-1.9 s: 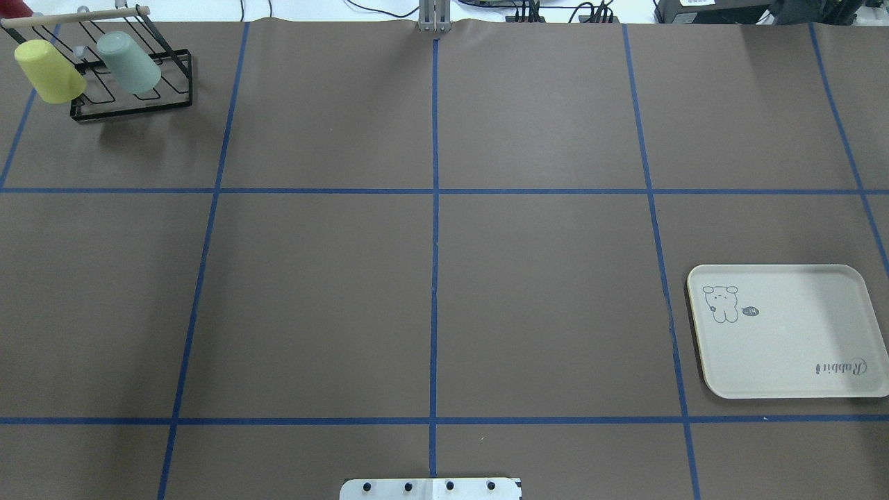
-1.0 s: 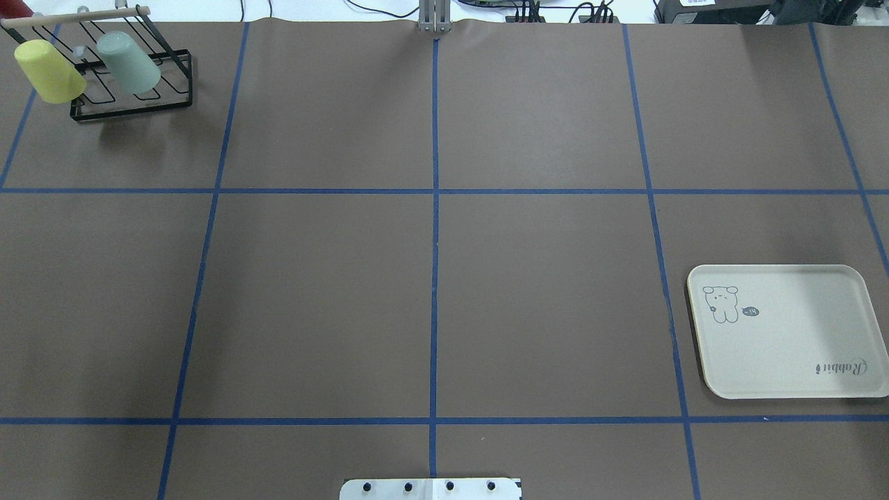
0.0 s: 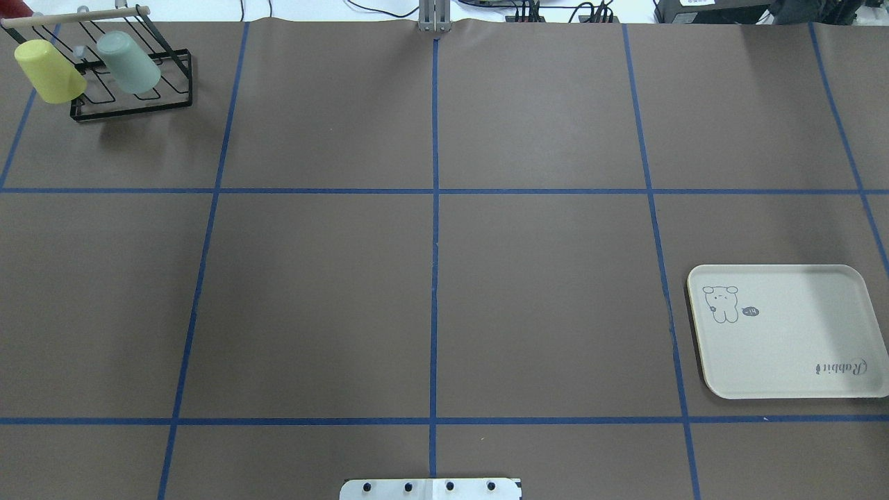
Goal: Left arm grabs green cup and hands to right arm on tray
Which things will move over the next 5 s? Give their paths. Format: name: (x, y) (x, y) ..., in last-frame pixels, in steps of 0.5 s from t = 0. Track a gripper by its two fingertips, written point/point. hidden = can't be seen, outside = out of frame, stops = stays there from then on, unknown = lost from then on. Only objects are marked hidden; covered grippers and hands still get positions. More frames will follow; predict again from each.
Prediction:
robot's left gripper: outside (4, 6)/(50, 24) (68, 18)/(114, 34) (88, 30)/(135, 48) (94, 38)/(140, 56) (102, 45)/(147, 63) (102, 48)/(147, 65) (102, 49)/(145, 65) (107, 43)/(149, 58) (102, 38)/(146, 53) (101, 38)/(143, 53)

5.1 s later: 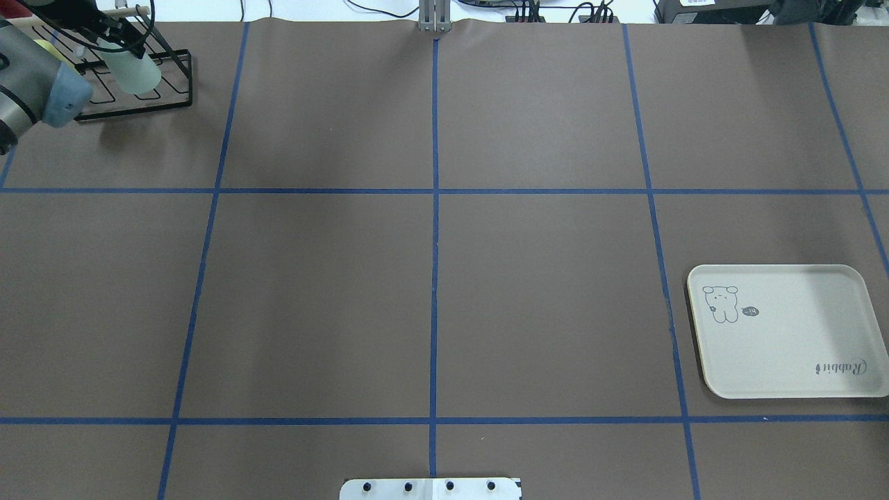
pale green cup: (129, 62) (129, 62) (127, 62) (119, 51) (111, 40) (101, 28) (90, 14) (121, 11) (164, 16) (250, 25) (315, 64)
robot's left gripper: (101, 38)/(143, 53) (104, 42)/(145, 57) (109, 46)/(143, 58) (106, 39)/(138, 50) (94, 21)/(126, 31) (70, 5)/(100, 12) outside outside (150, 4)/outside (219, 18)/outside (286, 64)/(311, 30)
robot's right gripper: outside outside outside outside outside outside outside outside outside outside (858, 9)/(879, 48)

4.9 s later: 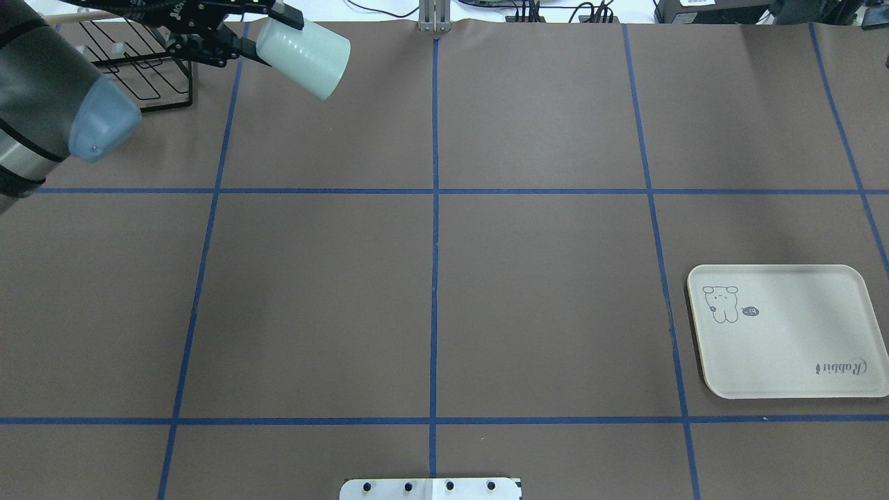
pale green cup: (304, 57) (374, 100) (426, 129) (449, 134) (462, 135) (463, 133) (466, 140) (474, 152) (477, 157) (485, 158) (487, 156)
robot's left gripper: (274, 54)/(299, 21) (354, 109)/(381, 68) (390, 137)/(416, 86) (418, 149)/(439, 88) (422, 149)/(441, 84) (423, 148)/(442, 84) (426, 154)/(446, 89) (433, 168)/(454, 104) (436, 173)/(457, 108) (444, 172)/(466, 106) (446, 170)/(468, 105)
robot's right gripper: (865, 21)/(887, 57) outside/(822, 25) outside/(718, 53) (679, 20)/(655, 78) (628, 78)/(592, 134) (586, 84)/(546, 147) (572, 84)/(532, 148) (559, 83)/(524, 144) (547, 88)/(518, 139) (531, 101)/(514, 133) (530, 102)/(513, 134)

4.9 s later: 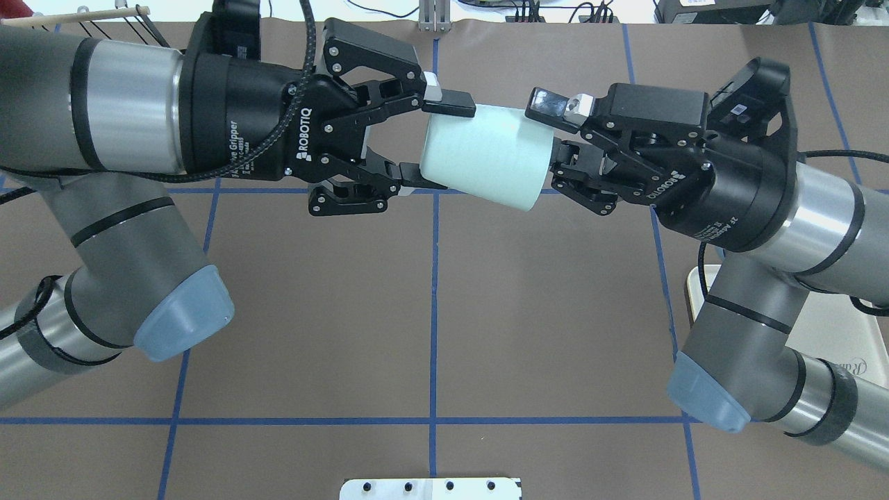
pale green cup: (488, 156) (487, 156) (486, 156) (485, 156) (485, 154) (486, 152) (496, 144) (533, 119) (571, 94) (615, 85) (681, 101)
robot's left gripper: (446, 171)/(467, 105) (445, 170)/(467, 104) (445, 170)/(467, 105) (444, 170)/(466, 106) (443, 170)/(465, 107) (444, 169)/(466, 107) (429, 173)/(461, 88) (420, 167)/(452, 89) (388, 169)/(418, 105) (337, 145)/(376, 104) (260, 146)/(307, 137)
robot's right gripper: (530, 102)/(513, 134) (527, 103)/(512, 135) (521, 102)/(508, 134) (522, 102)/(509, 134) (521, 103)/(509, 135) (517, 113)/(512, 128) (516, 120)/(514, 124) (525, 112)/(524, 115) (575, 61)/(575, 64) (624, 54)/(625, 56) (677, 70)/(679, 72)

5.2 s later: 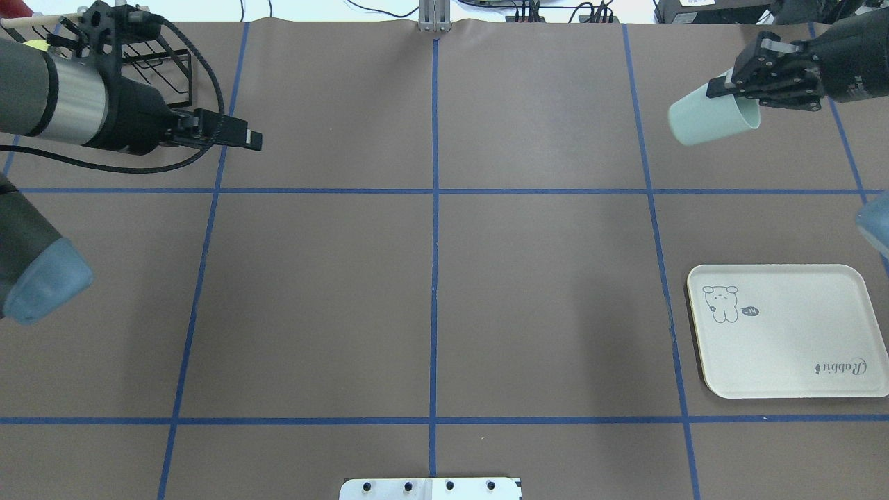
pale green cup: (714, 112) (810, 159) (829, 182) (839, 202) (849, 223) (834, 255) (790, 297) (810, 308) (798, 314) (781, 318) (781, 318)
robot's left gripper: (213, 141)/(260, 141) (55, 125)/(107, 145) outside outside outside outside stops
robot's right gripper: (710, 91)/(712, 92) (801, 147)/(803, 147) (816, 181)/(818, 181) (820, 197)/(823, 197) (827, 211)/(830, 211) (802, 249)/(804, 249) (763, 285)/(766, 285) (786, 300)/(789, 301) (771, 308)/(773, 308) (754, 305)/(769, 307) (748, 284)/(800, 291)

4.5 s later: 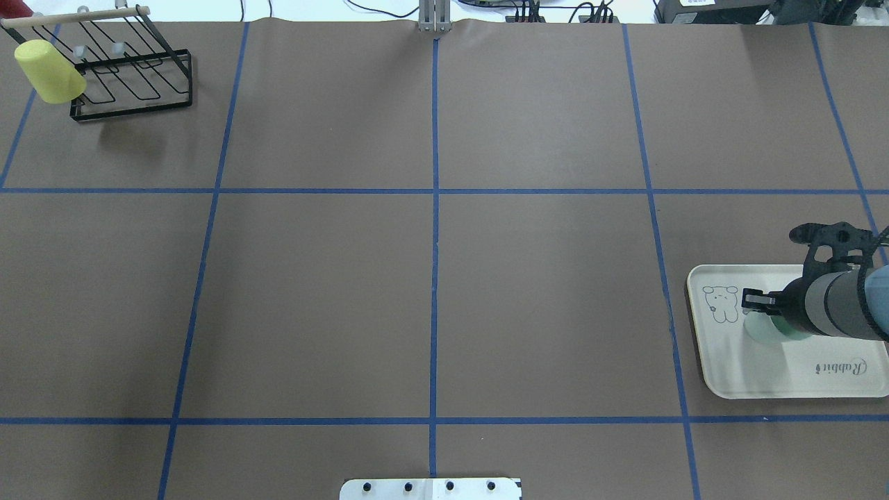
robot's right gripper: (754, 304)/(769, 307) (749, 284)/(802, 290) (804, 261)/(866, 260) outside outside outside outside outside outside outside outside

